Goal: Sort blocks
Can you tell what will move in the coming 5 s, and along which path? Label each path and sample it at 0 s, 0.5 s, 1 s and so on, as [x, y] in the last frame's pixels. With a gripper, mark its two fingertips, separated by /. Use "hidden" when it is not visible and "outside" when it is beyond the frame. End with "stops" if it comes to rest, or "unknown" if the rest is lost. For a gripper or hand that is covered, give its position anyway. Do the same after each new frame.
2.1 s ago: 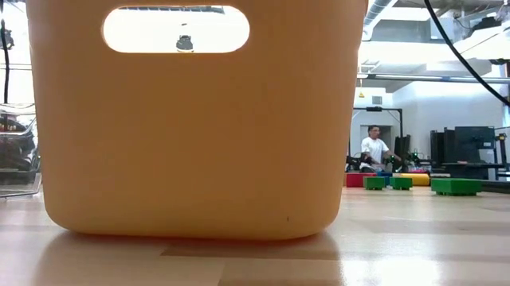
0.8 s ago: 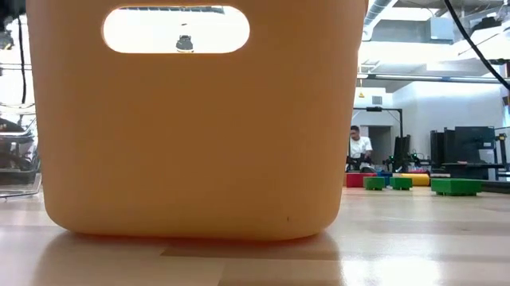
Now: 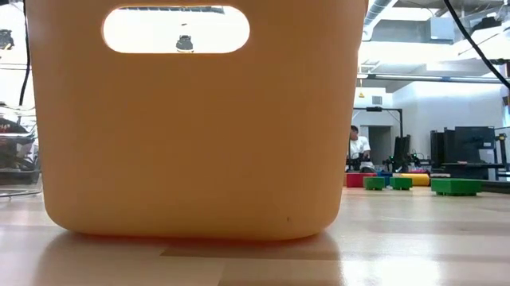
left gripper: outside outside outside [102, 24]/[124, 19] [109, 39]/[128, 34] [117, 41]/[123, 35] [117, 41]/[122, 36] [114, 43]/[119, 38] [111, 45]/[117, 39] outside outside
right gripper: outside outside [418, 100]/[433, 87] [481, 110]/[487, 104] outside outside outside outside [488, 181]/[505, 186] outside outside

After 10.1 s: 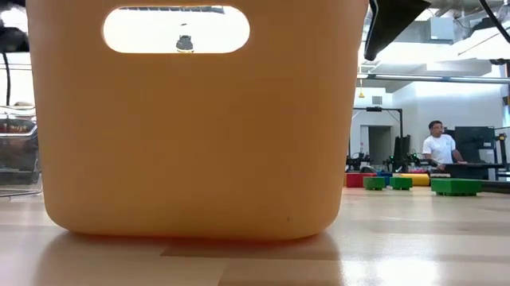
large green block: [456, 187] [456, 187] [456, 187] [456, 187] [456, 187] [448, 187] [396, 150] hidden [217, 45] hidden hidden
right gripper: [367, 58]/[371, 60] [377, 75]/[381, 77] [378, 120]/[386, 122] [425, 158]/[449, 162] [439, 181]/[472, 188] [437, 187]/[452, 194] [391, 148]/[401, 155] outside [220, 51]/[229, 58] [234, 64]/[247, 71] [323, 45]/[332, 49]

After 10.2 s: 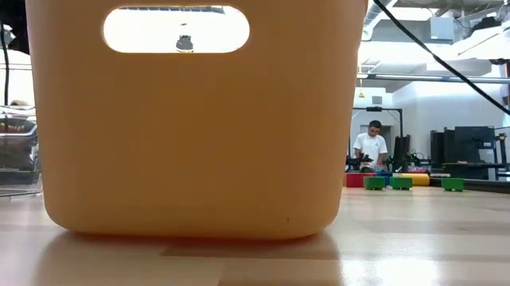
blue block: hidden hidden hidden hidden hidden hidden [488, 178] [382, 72] hidden hidden hidden
right gripper: outside outside [355, 43]/[361, 43] outside outside outside [489, 181]/[501, 191] [371, 65]/[364, 68] outside outside outside

